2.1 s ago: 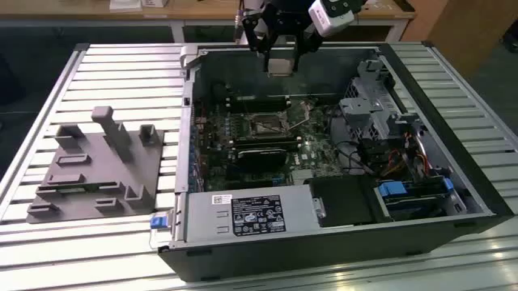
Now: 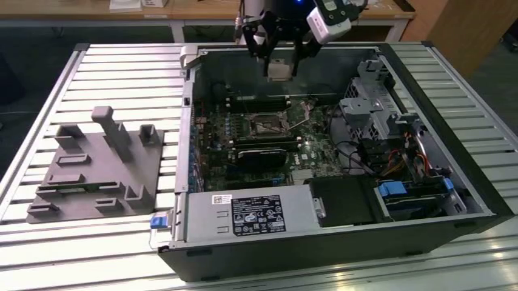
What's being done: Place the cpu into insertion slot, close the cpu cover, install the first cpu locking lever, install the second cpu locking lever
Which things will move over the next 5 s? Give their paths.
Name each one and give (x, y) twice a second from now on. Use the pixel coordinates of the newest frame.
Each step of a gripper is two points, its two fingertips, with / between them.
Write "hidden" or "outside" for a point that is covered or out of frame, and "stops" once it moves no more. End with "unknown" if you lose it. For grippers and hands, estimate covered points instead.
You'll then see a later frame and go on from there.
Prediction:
silver square CPU: (279, 71) (279, 73) (278, 75) (276, 79) (275, 83) (274, 87) (273, 91) (273, 95) (272, 98) (272, 101) (271, 103)
gripper: (291, 80)/(268, 81) (291, 81)/(268, 82) (290, 84)/(267, 85) (287, 88)/(265, 88) (286, 91)/(264, 92) (285, 95)/(263, 96) (284, 98)/(263, 99) (284, 101)/(262, 102) (283, 104)/(262, 105) (283, 107)/(262, 108) (282, 109)/(261, 111)

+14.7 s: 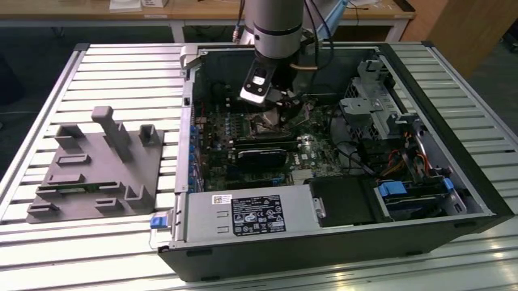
gripper: (282, 128)/(271, 116) (282, 129)/(272, 116) (281, 130)/(273, 116) (281, 131)/(274, 117) (279, 130)/(273, 116) (279, 130)/(273, 116) (278, 131)/(273, 117) (276, 131)/(272, 116) stops

